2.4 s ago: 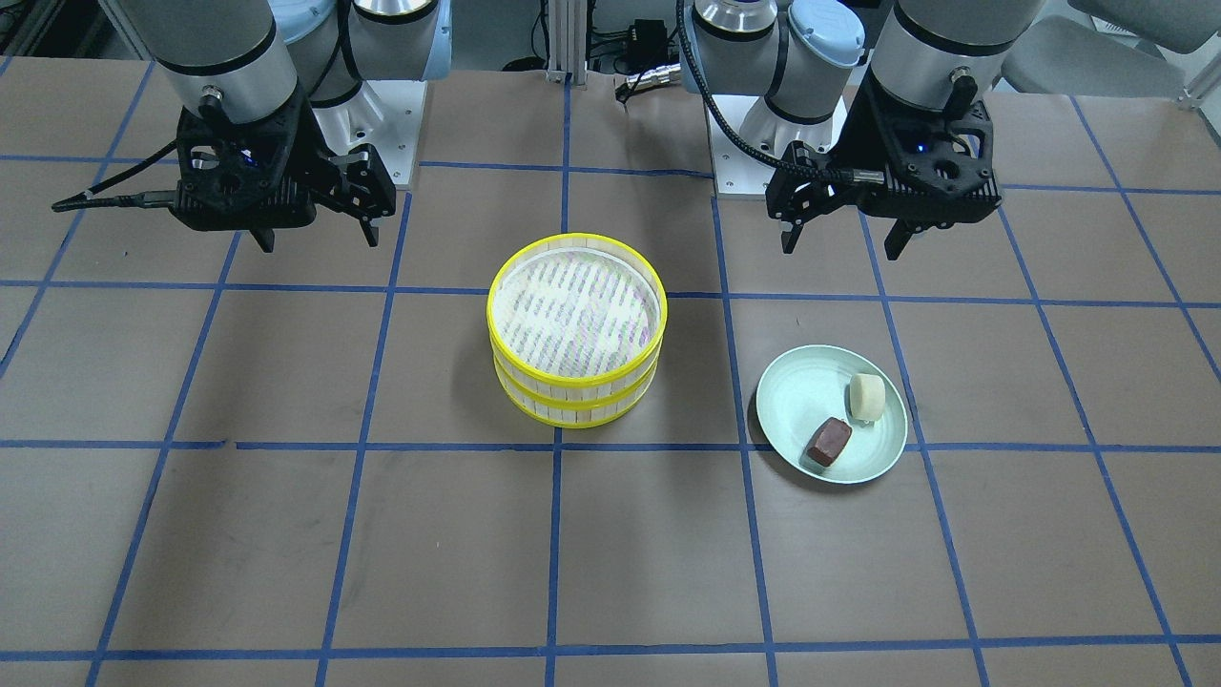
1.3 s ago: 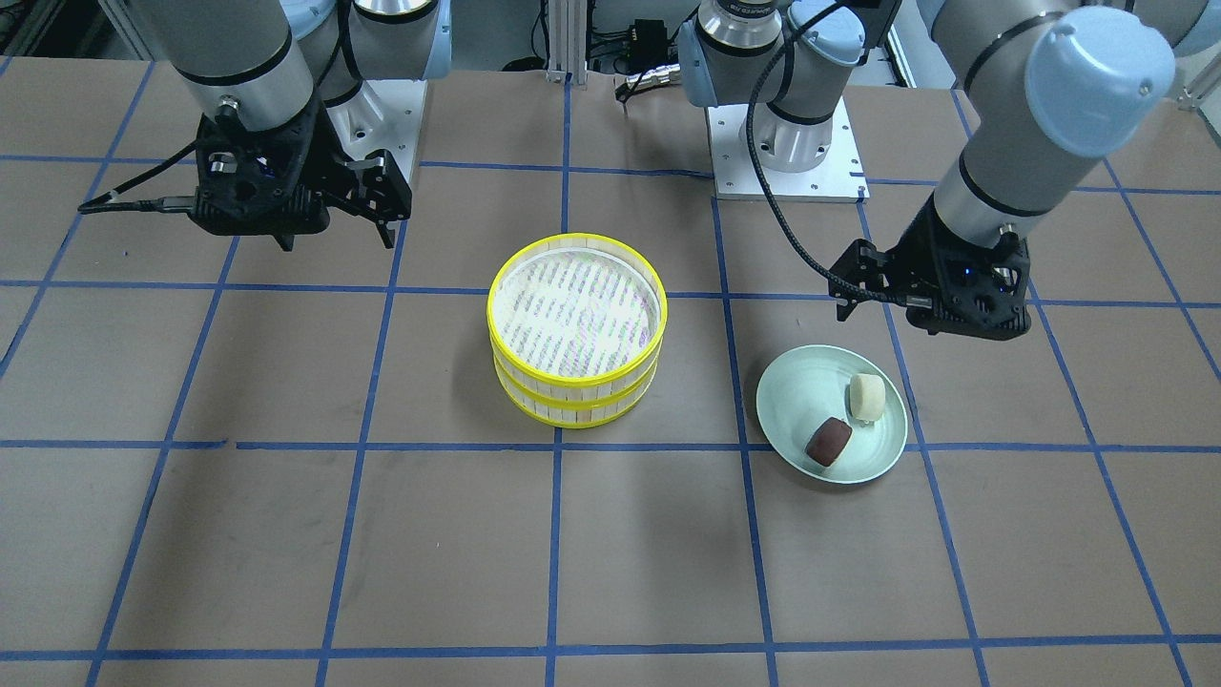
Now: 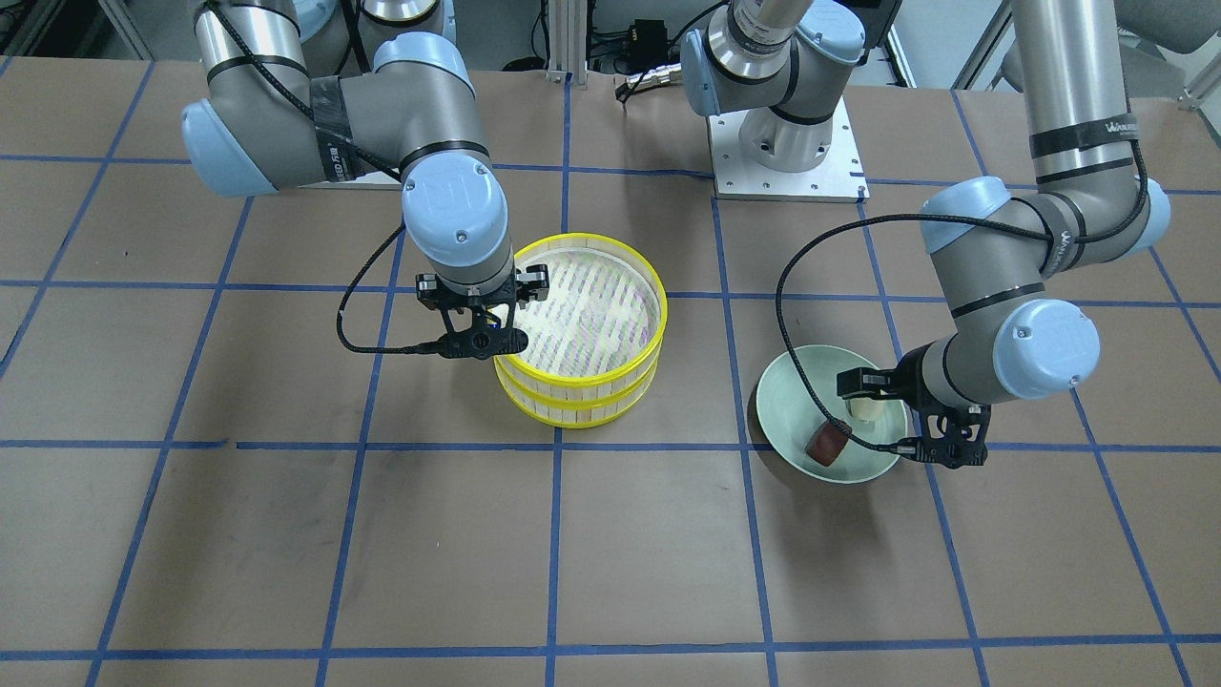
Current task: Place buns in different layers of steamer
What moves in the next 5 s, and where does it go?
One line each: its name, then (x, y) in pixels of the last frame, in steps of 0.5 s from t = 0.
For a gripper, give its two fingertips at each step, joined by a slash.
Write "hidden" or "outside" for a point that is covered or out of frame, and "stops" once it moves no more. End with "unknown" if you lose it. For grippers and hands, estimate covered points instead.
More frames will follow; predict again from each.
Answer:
yellow-rimmed steamer layer: (576, 319) (567, 314) (557, 309) (478, 298) (398, 287) (334, 279) (336, 277) (338, 276) (340, 275) (351, 273) (410, 280)
white bun: (866, 397) (866, 397) (866, 397) (832, 380) (798, 363) (740, 339) hidden hidden hidden (599, 281) hidden
robot's left gripper: (911, 402)/(847, 398) (898, 397)/(838, 393) (882, 395)/(845, 391) (869, 402)/(864, 401) (880, 388)/(874, 387) (752, 334)/(747, 333) (616, 287)/(612, 287) (599, 296)/(594, 296) (621, 295)/(573, 294) (658, 306)/(589, 301) (829, 377)/(758, 361)
robot's right gripper: (522, 301)/(461, 306) (500, 306)/(483, 308) (458, 306)/(452, 306) (317, 285)/(308, 285) (226, 271)/(217, 271) (224, 266)/(215, 267) (226, 265)/(217, 265) (227, 265)/(218, 265) (230, 264)/(221, 264) (236, 263)/(227, 263) (330, 267)/(322, 267)

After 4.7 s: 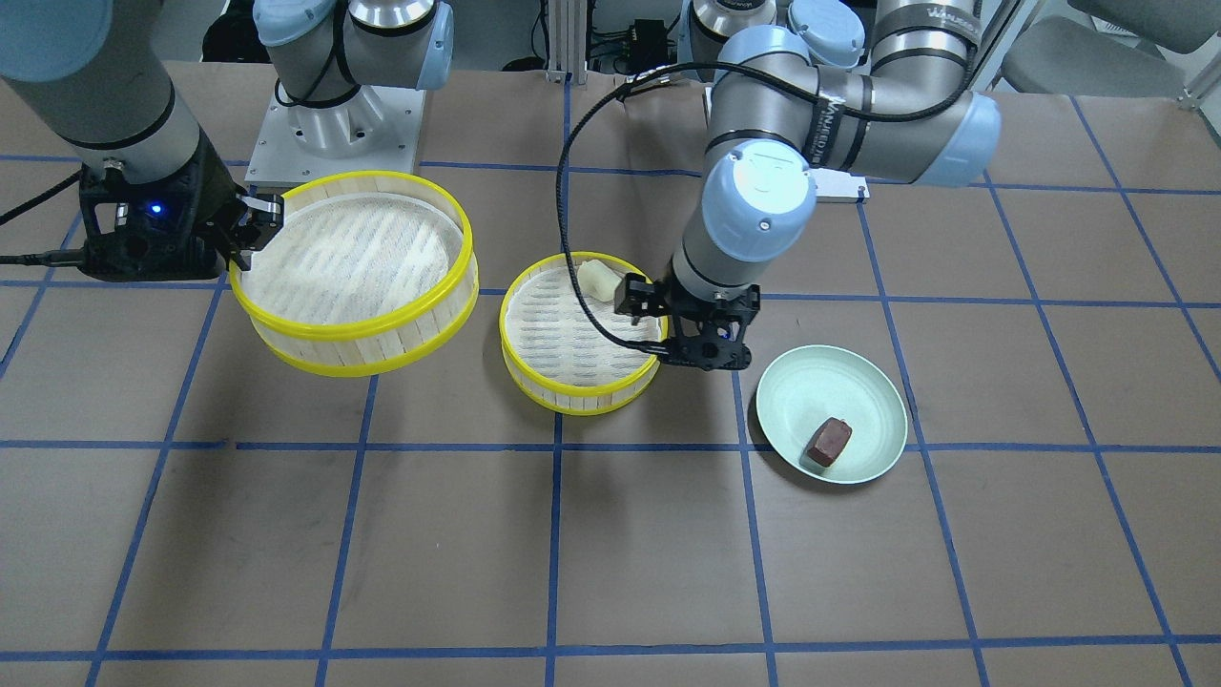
yellow-rimmed steamer layer: (355, 273) (438, 284) (521, 296) (589, 306) stops
brown bun: (828, 441) (828, 441) (828, 441) (828, 441) (827, 440) (810, 411) (792, 382) (774, 353) (710, 330) (642, 307) (580, 286)
robot's left gripper: (711, 329)/(640, 322) (870, 401)/(800, 380) (884, 462)/(817, 436) (860, 453)/(799, 429) (859, 449)/(799, 425) (838, 445)/(821, 439) (847, 433)/(836, 429) (797, 350)/(787, 348) (628, 263)/(618, 262) (586, 262)/(576, 261) (592, 278)/(583, 277)
robot's right gripper: (249, 262)/(241, 262) (386, 272)/(378, 272) (492, 302)/(485, 302) (507, 309)/(501, 310) (504, 309)/(498, 310) (505, 310)/(496, 310) (517, 312)/(448, 320) (458, 254)/(362, 260) (389, 221)/(288, 226) (361, 220)/(258, 225) (358, 221)/(256, 225)

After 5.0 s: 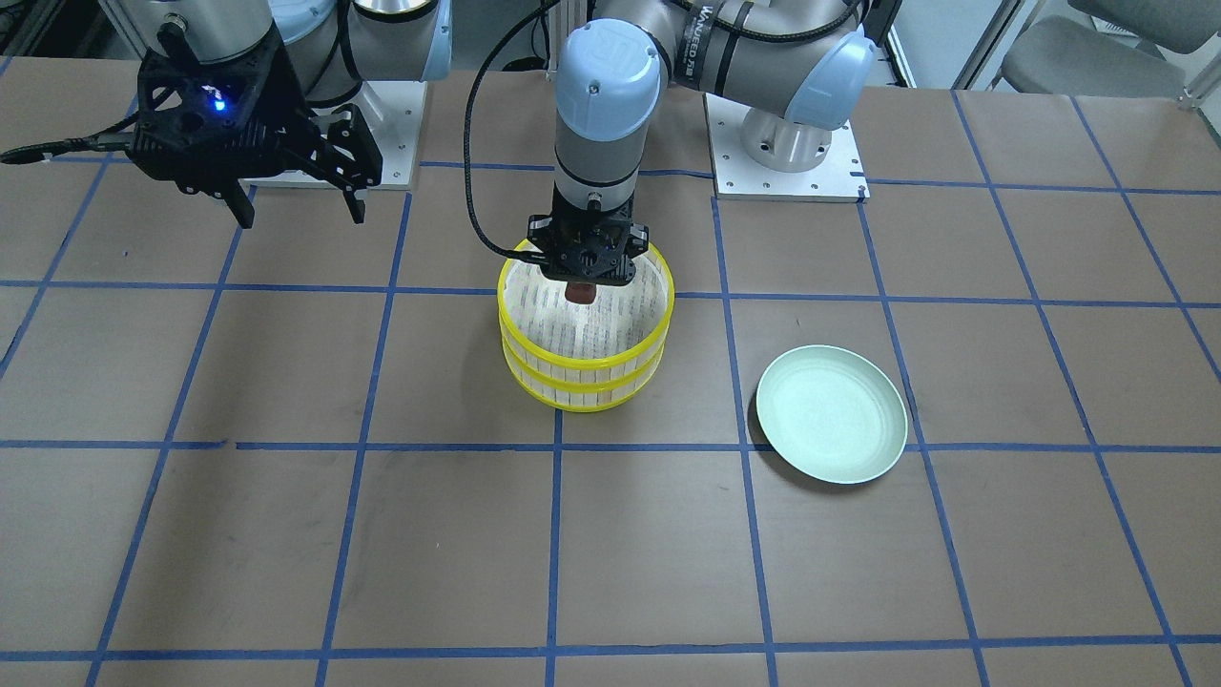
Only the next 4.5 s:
robot's left gripper: (591, 276)/(581, 276) (613, 285)/(576, 281) (649, 292)/(576, 285) (743, 307)/(663, 298) (852, 288)/(766, 282) (935, 279)/(850, 278) (934, 283)/(852, 281) (918, 281)/(837, 279) (899, 277)/(813, 274) (891, 286)/(801, 281)

